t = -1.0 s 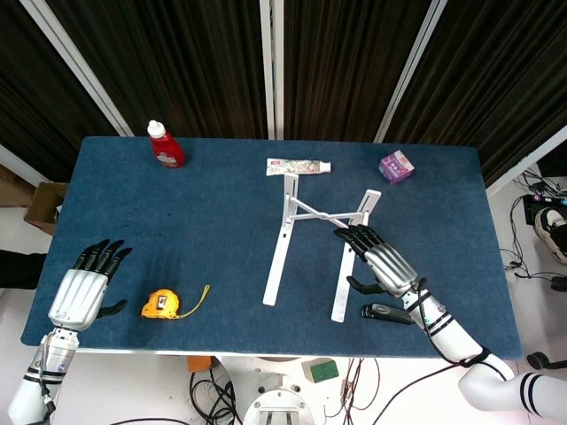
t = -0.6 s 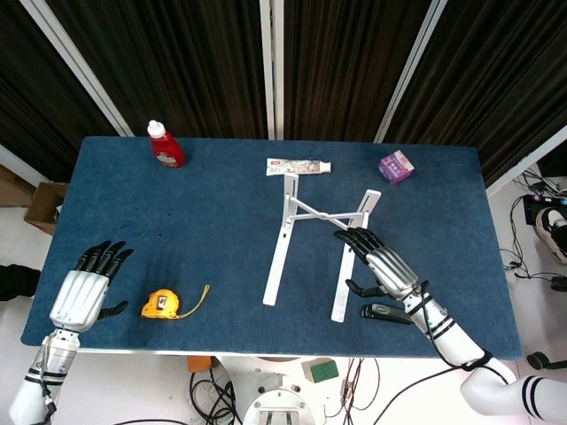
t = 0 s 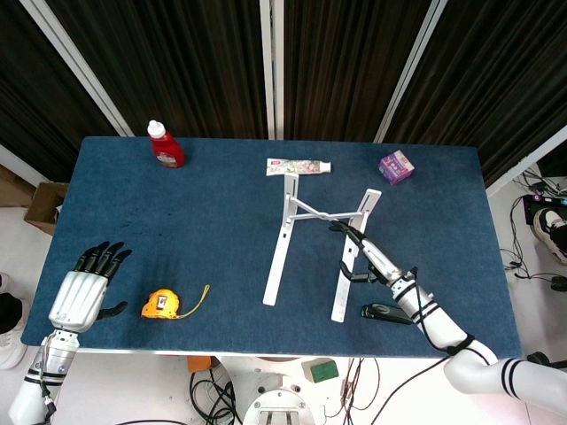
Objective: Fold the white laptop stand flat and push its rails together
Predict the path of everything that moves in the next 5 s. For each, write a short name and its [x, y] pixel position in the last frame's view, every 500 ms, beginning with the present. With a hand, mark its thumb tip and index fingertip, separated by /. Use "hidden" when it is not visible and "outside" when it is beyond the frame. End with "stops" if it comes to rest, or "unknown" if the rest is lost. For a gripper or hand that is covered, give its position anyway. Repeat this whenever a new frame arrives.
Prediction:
white laptop stand: [319, 241] [322, 232] [320, 238] [320, 238] [320, 238] [320, 238] [320, 238] [316, 251] [315, 256] stops
left robot hand: [126, 304]/[131, 251] [127, 304]/[133, 251] [144, 302]/[154, 251] [135, 310]/[142, 257] [134, 311]/[140, 258] [136, 311]/[143, 258] [132, 315]/[137, 262] [133, 317]/[138, 264] [139, 314]/[145, 262] [157, 300]/[168, 249] [213, 270]/[235, 222]
right robot hand: [341, 262]/[330, 228] [342, 240]/[333, 213] [324, 261]/[309, 235] [283, 243]/[272, 217] [282, 257]/[268, 225] [372, 258]/[376, 201] [379, 236]/[388, 181] [359, 281]/[355, 224] [374, 293]/[364, 236] [377, 256]/[364, 212] [368, 242]/[361, 222]

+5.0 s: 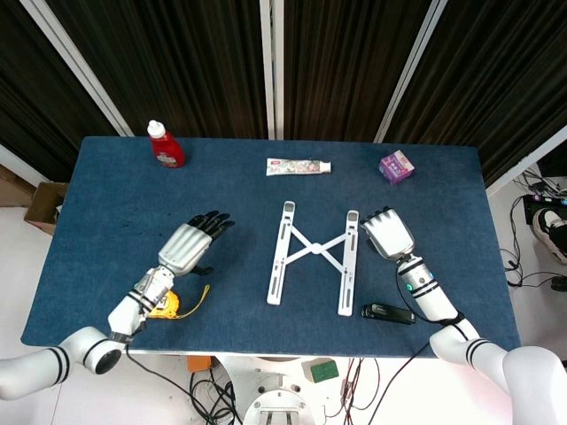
white laptop stand: [315, 257] [315, 257] [308, 257] [303, 257] [300, 257] [301, 260] [297, 264] stops
left robot hand: [213, 270]/[235, 222] [241, 256]/[261, 209] [263, 253]/[280, 207] [262, 247]/[277, 200] [252, 246]/[268, 199] [267, 254]/[286, 212] [276, 259]/[294, 217] [230, 251]/[241, 201] [201, 252]/[208, 199] [198, 252]/[204, 198] [181, 251]/[187, 196]
right robot hand: [368, 242]/[361, 222] [362, 253]/[354, 234] [352, 256]/[342, 236] [345, 256]/[335, 236] [341, 256]/[331, 237] [336, 257]/[326, 238] [321, 261]/[310, 243] [294, 275]/[279, 258] [283, 280]/[266, 266] [283, 280]/[265, 267] [287, 281]/[274, 266]

